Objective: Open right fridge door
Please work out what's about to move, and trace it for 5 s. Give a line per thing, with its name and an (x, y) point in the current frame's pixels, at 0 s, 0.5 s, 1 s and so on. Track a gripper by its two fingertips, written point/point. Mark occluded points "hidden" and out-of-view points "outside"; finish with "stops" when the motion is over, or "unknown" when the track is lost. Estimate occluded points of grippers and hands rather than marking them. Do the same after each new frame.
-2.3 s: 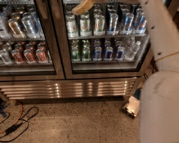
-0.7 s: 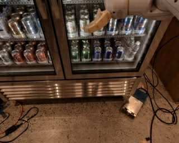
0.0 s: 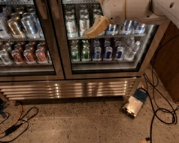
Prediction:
robot gripper: (84, 34)/(88, 0) (76, 31)/(79, 0) (60, 22)/(64, 0) (57, 22)/(61, 0) (50, 20)/(54, 0) (46, 15)/(49, 0) (45, 11)/(47, 0) (46, 12)/(48, 0) (47, 11)/(49, 0) (48, 9)/(49, 0) (49, 6)/(50, 0)

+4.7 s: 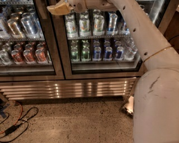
robot gripper: (48, 8)/(50, 0) (50, 5)/(51, 0) (51, 2)/(52, 0) (53, 0)/(53, 0) (53, 0)/(53, 0) (54, 0)/(54, 0) (54, 0)/(54, 0) (55, 0)/(55, 0) (55, 0)/(55, 0) (55, 3)/(56, 0) (53, 13)/(57, 0)

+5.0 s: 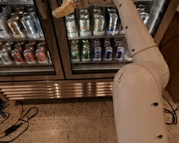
robot gripper: (53, 13)/(57, 0) (54, 15)/(59, 0) (49, 12)/(52, 0) (45, 10)/(47, 0) (46, 6)/(48, 0) (47, 2)/(48, 0) stops

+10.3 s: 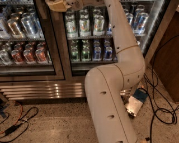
robot gripper: (47, 2)/(47, 0) (47, 2)/(47, 0) (47, 2)/(47, 0) (52, 11)/(53, 1) (68, 12)/(73, 0) (74, 7)/(79, 0) outside (53, 2)/(53, 0) (52, 9)/(53, 6) (43, 11)/(44, 8) (29, 10)/(30, 8)

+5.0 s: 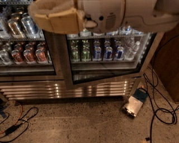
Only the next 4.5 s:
robot gripper: (29, 10)/(30, 8) (34, 15)/(35, 12) (40, 19)/(40, 16) (49, 31)/(50, 29) (51, 34)/(52, 33) (50, 36)/(50, 32) (54, 40)/(57, 23) (59, 40)/(64, 13) (58, 34)/(62, 8) (54, 28)/(58, 4)

